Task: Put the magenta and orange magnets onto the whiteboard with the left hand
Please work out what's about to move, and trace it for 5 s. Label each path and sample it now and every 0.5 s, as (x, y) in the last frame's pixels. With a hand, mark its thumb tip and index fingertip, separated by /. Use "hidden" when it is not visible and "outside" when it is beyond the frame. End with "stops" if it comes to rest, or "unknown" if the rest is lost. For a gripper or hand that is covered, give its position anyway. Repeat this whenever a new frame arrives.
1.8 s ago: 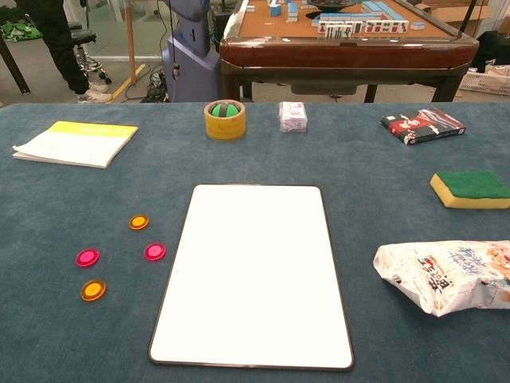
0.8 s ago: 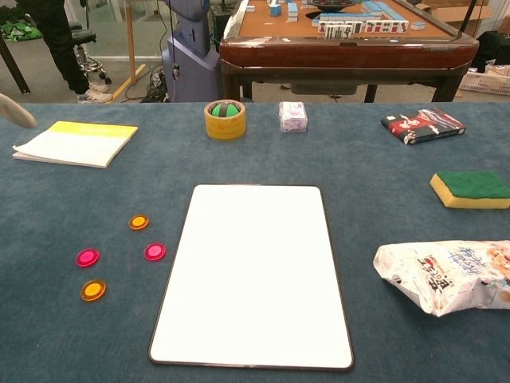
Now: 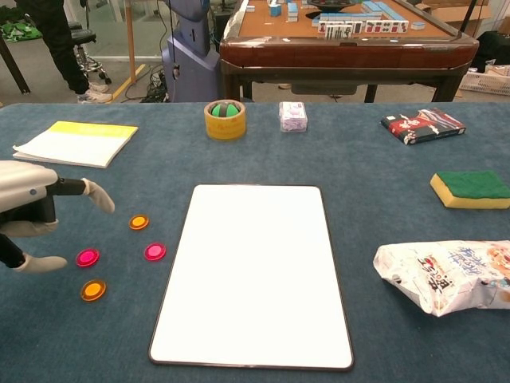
magenta round magnet: (88, 257) (88, 257) (88, 257) (88, 257) (88, 257) (88, 257) (98, 245) (131, 225) (186, 222) (214, 256) (221, 278)
left robot hand: (65, 263)/(112, 210) (72, 267)/(109, 226) (79, 271)/(109, 235) (76, 271)/(99, 241) (82, 266)/(100, 243) (80, 271)/(96, 247) (91, 257)/(106, 235) (124, 237)/(139, 216) (179, 234)/(196, 212) (197, 256)/(219, 232) (179, 253)/(204, 226)

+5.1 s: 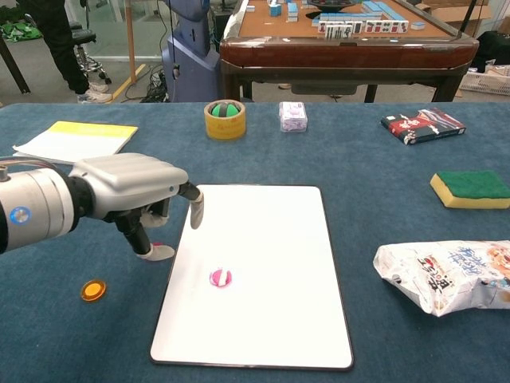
magenta round magnet: (155, 251) (155, 251) (155, 251) (155, 251) (155, 252) (160, 252) (180, 242) (200, 237) (215, 240) (227, 253) (227, 253)
left robot hand: (172, 252)/(194, 227) (157, 260)/(179, 235) (155, 264)/(175, 239) (150, 263)/(166, 241) (148, 263)/(162, 243) (154, 261)/(165, 242) (173, 252)/(185, 232) (193, 249)/(205, 228) (209, 252)/(221, 231) (216, 254)/(239, 222) (178, 255)/(201, 225)

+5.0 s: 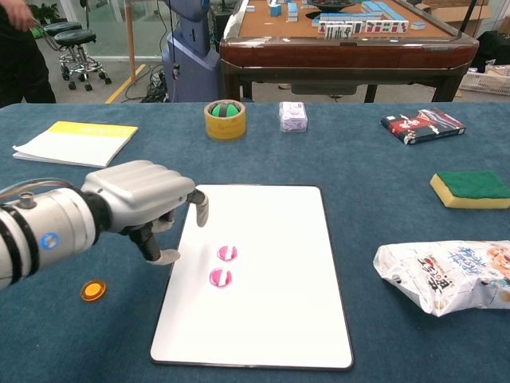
orange round magnet: (93, 290) (93, 290) (93, 290) (93, 290) (93, 290) (92, 292) (110, 272) (163, 227) (215, 195) (252, 188) (272, 183)
left robot hand: (178, 255)/(201, 225) (124, 276)/(148, 247) (107, 293)/(132, 264) (90, 302)/(116, 273) (88, 304)/(110, 277) (88, 305)/(105, 282) (107, 285)/(122, 263) (161, 240)/(175, 219) (214, 208)/(226, 188) (251, 201)/(262, 182) (272, 195)/(280, 178)

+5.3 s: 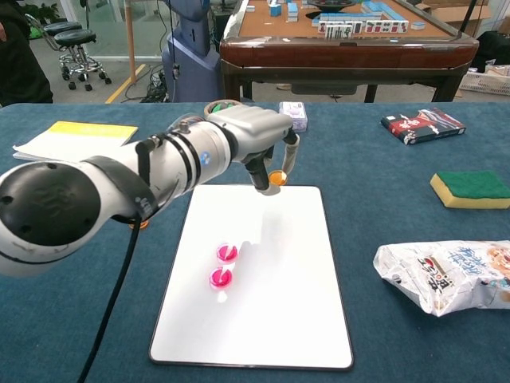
orange round magnet: (277, 178) (282, 202) stops
orange round magnet: (139, 222) (139, 222) (139, 222) (139, 222) (139, 222) (139, 222) (139, 222) (138, 223) (140, 222) (177, 201) (224, 192)
left robot hand: (278, 190)/(285, 173) (277, 189)/(292, 161) (225, 198)/(241, 172) (170, 208)/(187, 183) (145, 219)/(161, 195) (135, 229)/(151, 206) (134, 232)/(147, 212) (134, 234)/(144, 215) (138, 231)/(146, 214) (176, 211)/(184, 194) (223, 201)/(232, 183)

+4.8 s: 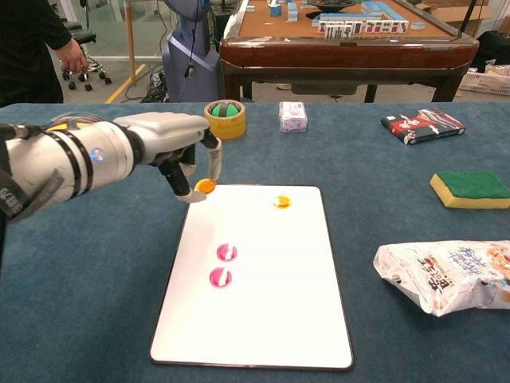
orange round magnet: (205, 187) (253, 199) (276, 199) (266, 198) (269, 205) (284, 209) (294, 216) stops
left robot hand: (204, 196)/(213, 179) (252, 209)/(260, 190) (277, 210)/(283, 191) (266, 208)/(273, 191) (268, 215)/(275, 197) (282, 220)/(289, 201) (281, 216)/(295, 186) (249, 210)/(266, 178) (186, 192)/(207, 157) (80, 170)/(104, 126) outside

